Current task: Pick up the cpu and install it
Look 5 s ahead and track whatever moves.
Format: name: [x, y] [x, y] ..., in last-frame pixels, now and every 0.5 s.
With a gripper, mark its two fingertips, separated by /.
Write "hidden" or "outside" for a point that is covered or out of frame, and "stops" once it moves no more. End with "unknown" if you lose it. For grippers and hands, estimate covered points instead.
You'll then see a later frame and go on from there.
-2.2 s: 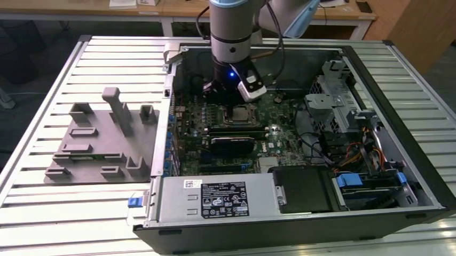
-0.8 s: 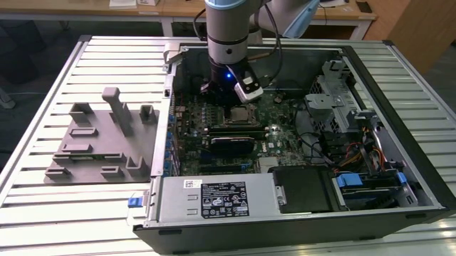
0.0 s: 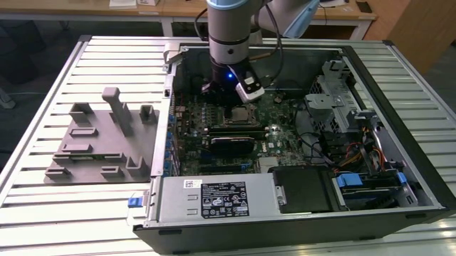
thin metal CPU socket lever: [225, 115] [225, 115] [226, 115] [226, 114] [226, 113] [225, 112] [225, 110] [225, 109] [224, 108] stops
gripper: [229, 115]/[228, 115] [229, 115]/[229, 115] [230, 115]/[230, 115] [230, 114]/[230, 114] [230, 113]/[230, 113] [230, 111]/[230, 111] [231, 109]/[230, 109] [231, 108]/[231, 108] stops

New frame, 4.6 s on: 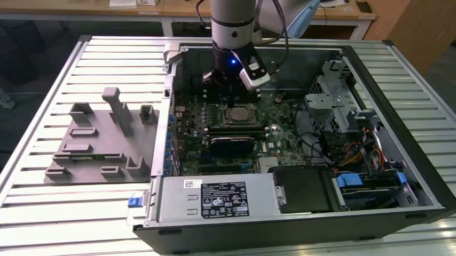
gripper: [231, 106]/[231, 106] [231, 105]/[231, 105] [232, 105]/[231, 105] [234, 105]/[234, 105] [237, 105]/[236, 105] [240, 105]/[239, 105] [242, 105]/[242, 105] [242, 105]/[242, 105] stops

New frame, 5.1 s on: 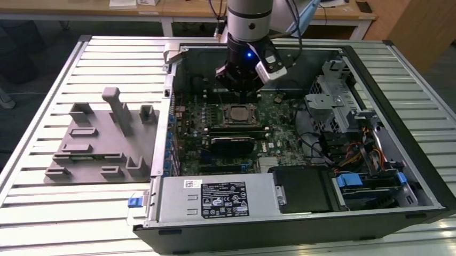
gripper: [243, 101]/[242, 101] [243, 101]/[242, 101] [243, 100]/[242, 100] [243, 100]/[242, 100] [242, 100]/[242, 100] [241, 100]/[241, 100] [238, 100]/[238, 100] [235, 100]/[235, 100] [231, 100]/[231, 100] [226, 100]/[226, 100] [221, 100]/[221, 100]

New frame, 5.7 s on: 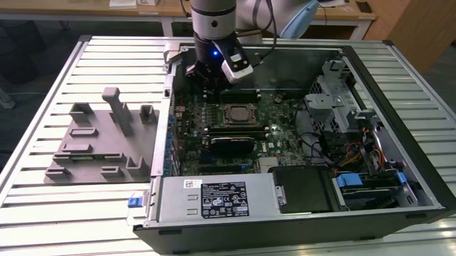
gripper: [217, 100]/[217, 100] [216, 100]/[216, 100] [215, 99]/[215, 99] [215, 97]/[214, 97] [213, 94]/[213, 94] [213, 91]/[213, 91] [212, 89]/[212, 89] stops

